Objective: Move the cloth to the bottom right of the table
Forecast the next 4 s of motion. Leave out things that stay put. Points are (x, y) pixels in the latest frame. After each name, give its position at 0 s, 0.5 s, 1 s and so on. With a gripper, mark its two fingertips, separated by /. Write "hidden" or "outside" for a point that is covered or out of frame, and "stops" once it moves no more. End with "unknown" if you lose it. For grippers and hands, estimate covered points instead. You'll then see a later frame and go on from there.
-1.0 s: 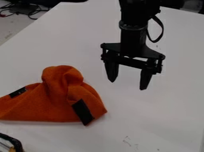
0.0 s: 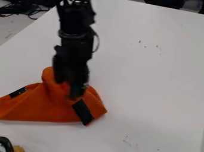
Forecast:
orange cloth: (56, 99) (56, 99) (56, 99) (62, 97) (69, 95) (78, 94) (96, 100) (100, 105) (97, 107)
black robot gripper: (61, 84)/(76, 98) (52, 96)/(53, 114) (57, 101)/(54, 120) (64, 99)/(70, 112) (71, 96)/(86, 103) (81, 95)/(104, 97) (106, 99)/(130, 97) (109, 97)/(135, 95) (102, 93)/(130, 93)

